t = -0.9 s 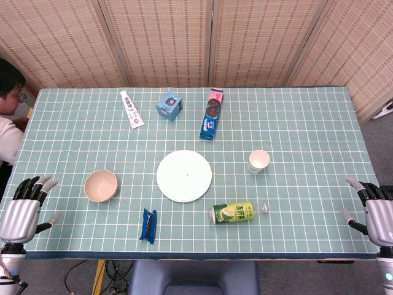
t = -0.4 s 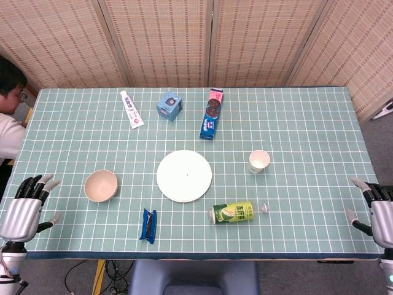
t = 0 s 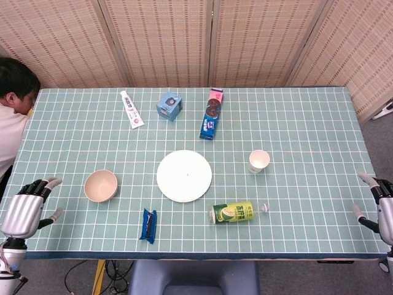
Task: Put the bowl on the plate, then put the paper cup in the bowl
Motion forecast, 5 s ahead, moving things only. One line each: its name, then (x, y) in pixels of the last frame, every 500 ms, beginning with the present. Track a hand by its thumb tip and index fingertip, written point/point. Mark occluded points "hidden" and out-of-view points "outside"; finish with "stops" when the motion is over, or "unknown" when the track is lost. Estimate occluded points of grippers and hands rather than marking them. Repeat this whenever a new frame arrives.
pink bowl: (101, 186) (101, 186) (101, 186) (101, 186) (102, 185) (112, 181) (144, 176) (180, 174) (188, 170) stops
left robot hand: (61, 210)/(62, 180) (78, 213)/(82, 193) (93, 212)/(99, 194) (98, 209)/(103, 196) (101, 204)/(102, 198) (108, 199)/(108, 195) (136, 194)/(137, 190) (170, 190)/(171, 187) (178, 186)/(181, 181) (173, 186)/(185, 170) (133, 180)/(144, 156)
right robot hand: (354, 206)/(359, 174) (353, 205)/(357, 173) (354, 206)/(358, 174) (356, 207)/(361, 175) (357, 208)/(362, 176) (357, 207)/(362, 176) (358, 207)/(363, 176) (362, 209)/(369, 177) (367, 210)/(375, 179) (368, 209)/(376, 177) (357, 203)/(361, 171)

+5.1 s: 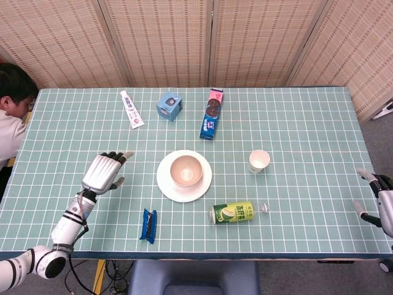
white paper cup: (259, 161) (259, 161) (259, 161) (259, 161) (257, 162) (238, 159) (202, 158) (188, 165) stops
left robot hand: (123, 178)/(133, 153) (87, 186)/(90, 159) (81, 190)/(83, 163) (79, 192)/(80, 165) (76, 192)/(78, 165) (77, 191)/(77, 165) (74, 192)/(75, 165) (71, 193)/(72, 166) (71, 193)/(72, 167) (73, 193)/(74, 166) (74, 192)/(75, 165)
right robot hand: (355, 202)/(357, 170) (315, 189)/(309, 143) (286, 179)/(274, 138) (268, 176)/(253, 139) (260, 174)/(247, 145) (241, 169)/(226, 142) (206, 169)/(189, 144) (194, 176)/(174, 152) (192, 178)/(170, 152) (213, 164)/(194, 133) (282, 168)/(272, 131)

